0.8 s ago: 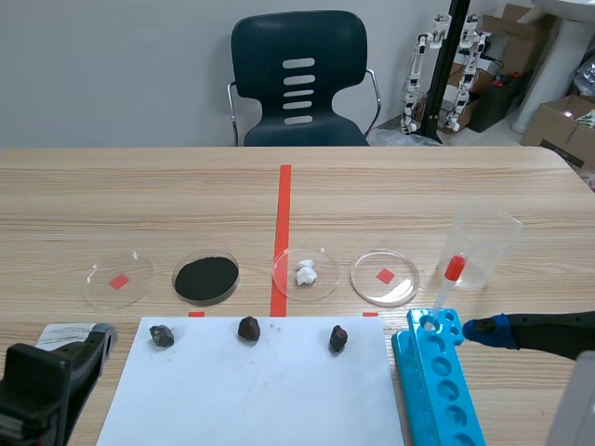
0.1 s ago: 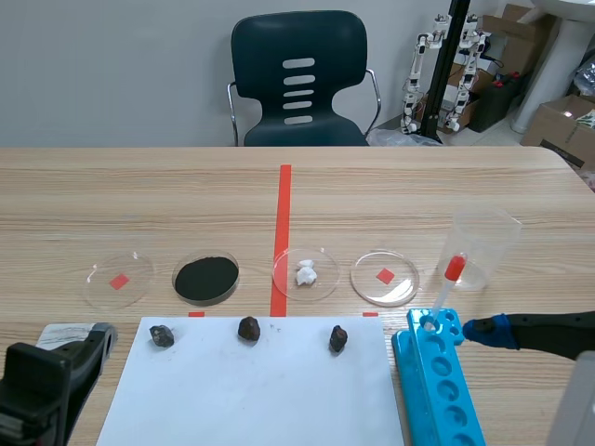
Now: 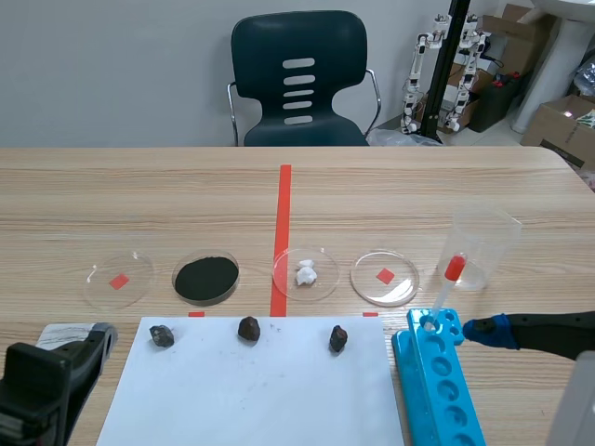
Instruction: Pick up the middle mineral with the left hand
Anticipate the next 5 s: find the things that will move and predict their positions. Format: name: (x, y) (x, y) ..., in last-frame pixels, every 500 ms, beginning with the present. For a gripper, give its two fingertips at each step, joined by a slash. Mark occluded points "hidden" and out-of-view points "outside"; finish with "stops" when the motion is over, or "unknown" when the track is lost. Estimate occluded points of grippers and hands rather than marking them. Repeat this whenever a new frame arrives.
robot's left gripper: outside/(72, 351) outside/(98, 318) (76, 317)/(166, 324) (161, 309)/(245, 317) (199, 318)/(280, 315) (209, 309)/(286, 305) (199, 331)/(275, 328) (205, 333)/(281, 333) (203, 339)/(279, 340) (214, 332)/(275, 333) (221, 336)/(267, 337)

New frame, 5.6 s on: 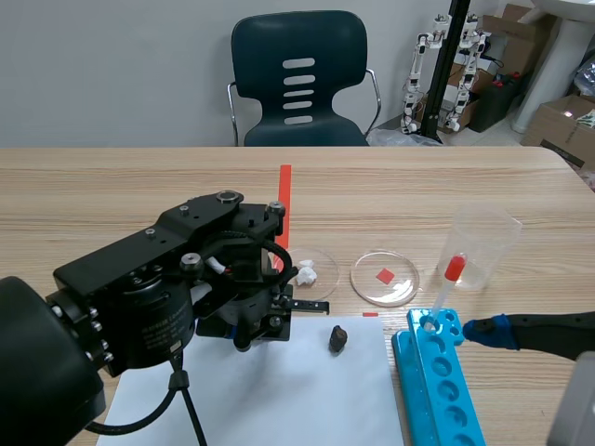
dark brown mineral: hidden hidden hidden hidden hidden (115, 308) (100, 302) (90, 298) stops
robot's left gripper: (236, 337)/(254, 337) (236, 337)/(254, 337) (223, 332)/(242, 332) (177, 311)/(197, 312) (118, 290)/(140, 299) (99, 330)/(123, 346) (51, 316)/(80, 329) stops

